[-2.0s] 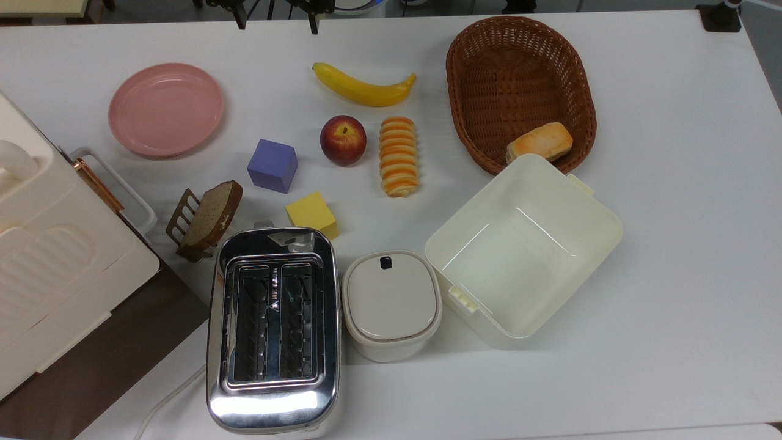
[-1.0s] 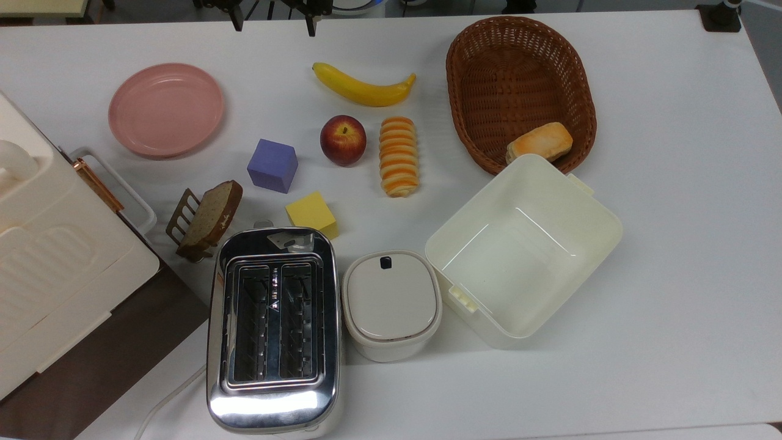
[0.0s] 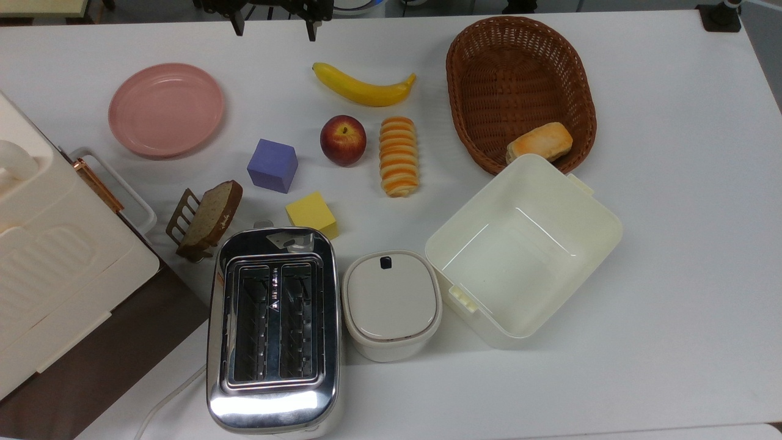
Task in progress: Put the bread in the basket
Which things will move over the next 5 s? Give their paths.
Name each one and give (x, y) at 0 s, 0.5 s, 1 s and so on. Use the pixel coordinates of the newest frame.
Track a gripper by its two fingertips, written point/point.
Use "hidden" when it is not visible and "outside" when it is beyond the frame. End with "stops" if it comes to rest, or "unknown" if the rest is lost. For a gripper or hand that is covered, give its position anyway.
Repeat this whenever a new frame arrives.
gripper: (243, 31)/(309, 36) (243, 31)/(309, 37) (242, 31)/(307, 36) (235, 32)/(300, 38) (255, 44)/(317, 48) (303, 75)/(360, 83) (309, 47)/(363, 68) (318, 54)/(367, 80) (356, 70)/(408, 89) (365, 74)/(417, 90) (375, 89)/(425, 102)

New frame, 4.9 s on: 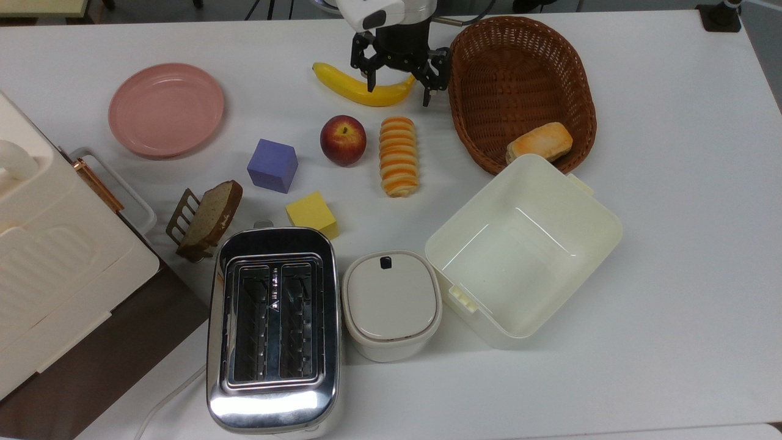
gripper: (374, 88)/(424, 102) (380, 89)/(425, 110) (382, 92)/(423, 116) (383, 101)/(424, 125) (380, 111)/(422, 135) (379, 124)/(422, 146) (377, 127)/(420, 149) (374, 129)/(417, 150) (374, 132)/(414, 151) (386, 143)/(398, 149) (387, 143)/(398, 149)

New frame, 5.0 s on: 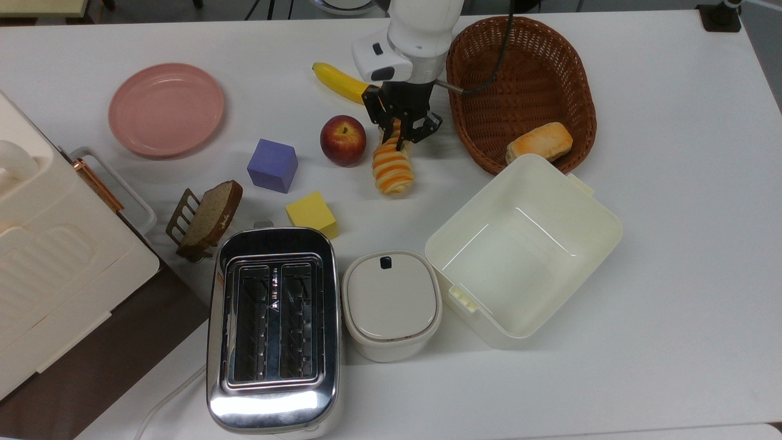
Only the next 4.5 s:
long striped bread roll: (393, 156) (408, 126) (470, 75) (512, 43) (511, 51) (503, 64) stops
gripper: (387, 144)/(398, 149) (400, 115)/(412, 121) (464, 49)/(477, 55) (507, 25)/(519, 29) (498, 21)/(536, 32) (492, 19)/(541, 34) (407, 8)/(465, 23) outside/(332, 10) outside/(297, 8) outside

